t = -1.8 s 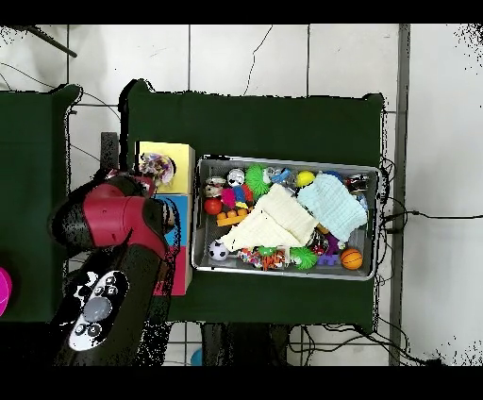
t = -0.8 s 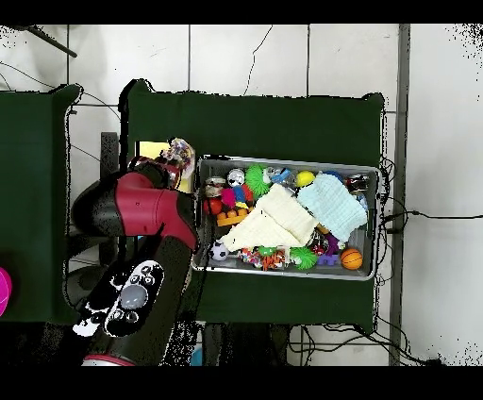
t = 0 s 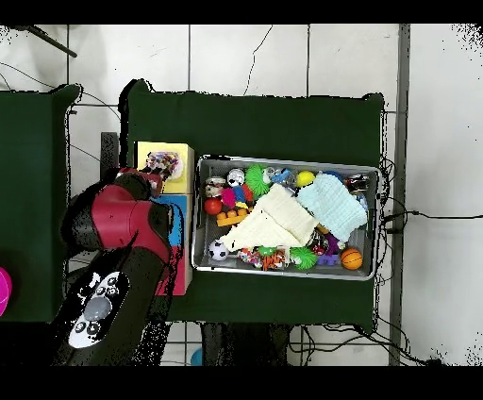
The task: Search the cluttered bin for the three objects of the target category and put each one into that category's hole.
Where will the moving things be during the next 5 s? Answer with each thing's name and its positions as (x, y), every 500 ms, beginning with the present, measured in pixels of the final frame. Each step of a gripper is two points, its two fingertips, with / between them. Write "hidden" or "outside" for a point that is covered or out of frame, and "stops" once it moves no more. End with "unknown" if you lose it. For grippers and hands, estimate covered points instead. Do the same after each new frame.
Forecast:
multicoloured patterned cloth: (163, 165) (171, 162) (171, 162) (171, 159) (171, 155) stops
gripper: (157, 164)/(157, 164) (156, 163)/(170, 166) (156, 163)/(171, 166) (156, 158)/(171, 162) (155, 147)/(171, 152) (150, 139)/(166, 144) (146, 146)/(162, 151) (149, 151)/(165, 156) (154, 154)/(170, 159) stops

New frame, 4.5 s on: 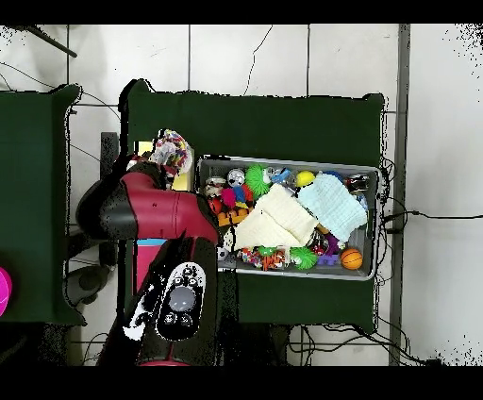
multicoloured patterned cloth: (171, 153) (171, 154) (165, 158) (159, 159) (158, 159) (159, 161) (172, 158) stops
gripper: (154, 153)/(170, 158) (153, 155)/(169, 159) (143, 162)/(158, 166) (135, 164)/(151, 167) (134, 164)/(150, 167) (139, 166)/(155, 169) (149, 166)/(165, 170) (162, 164)/(179, 169) (158, 161)/(175, 167) (164, 163)/(181, 168) (186, 164)/(202, 169)

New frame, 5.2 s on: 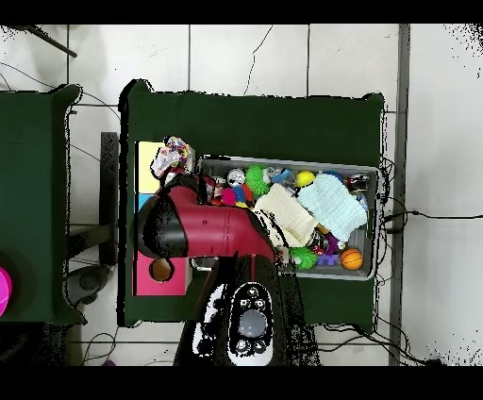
multicoloured patterned cloth: (171, 157) (172, 157) (170, 160) (169, 163) (168, 165) (168, 164) (166, 161) (163, 155) stops
gripper: (174, 163)/(191, 168) (190, 164)/(206, 170) (182, 163)/(198, 168) (178, 165)/(193, 169) (177, 168)/(192, 171) (176, 169)/(191, 171) (176, 168)/(191, 171) (175, 168)/(190, 171) (171, 160)/(187, 163) (165, 154)/(182, 157) (160, 155)/(176, 159)

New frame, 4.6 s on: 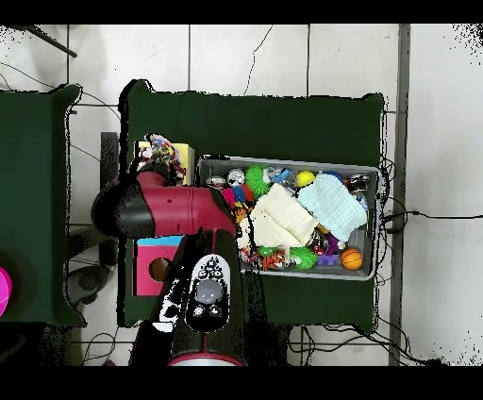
multicoloured patterned cloth: (160, 154) (162, 155) (164, 156) (165, 157) (168, 154) stops
gripper: (161, 156)/(177, 160) (169, 154)/(185, 158) (166, 159)/(182, 164) (162, 166)/(177, 169) (167, 159)/(183, 163) (172, 165)/(187, 169) (178, 159)/(193, 163) (175, 161)/(190, 165) (167, 161)/(183, 165) (152, 171)/(170, 175) (151, 171)/(169, 175)

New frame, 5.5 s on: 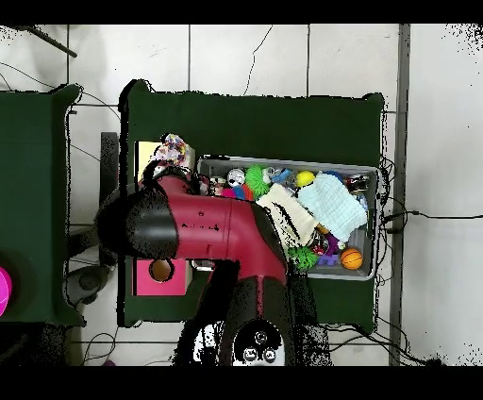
gripper: (180, 163)/(198, 169) (190, 142)/(208, 149) (190, 103)/(208, 110) (195, 78)/(213, 86) (202, 78)/(219, 85) (198, 89)/(215, 95) (185, 94)/(201, 100) (171, 101)/(188, 105) (171, 101)/(188, 105) (172, 101)/(188, 106) (173, 108)/(190, 112)

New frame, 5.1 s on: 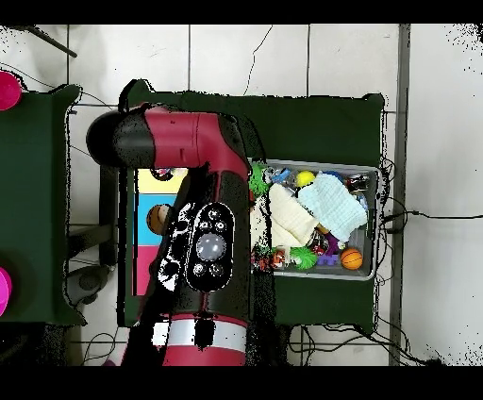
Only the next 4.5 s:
gripper: (174, 111)/(191, 116) (176, 115)/(192, 120) (174, 112)/(190, 116) (170, 116)/(186, 120) (166, 123)/(182, 127) (168, 134)/(183, 137) (168, 135)/(183, 139) (162, 138)/(178, 141) (155, 139)/(171, 142) (156, 139)/(171, 142)

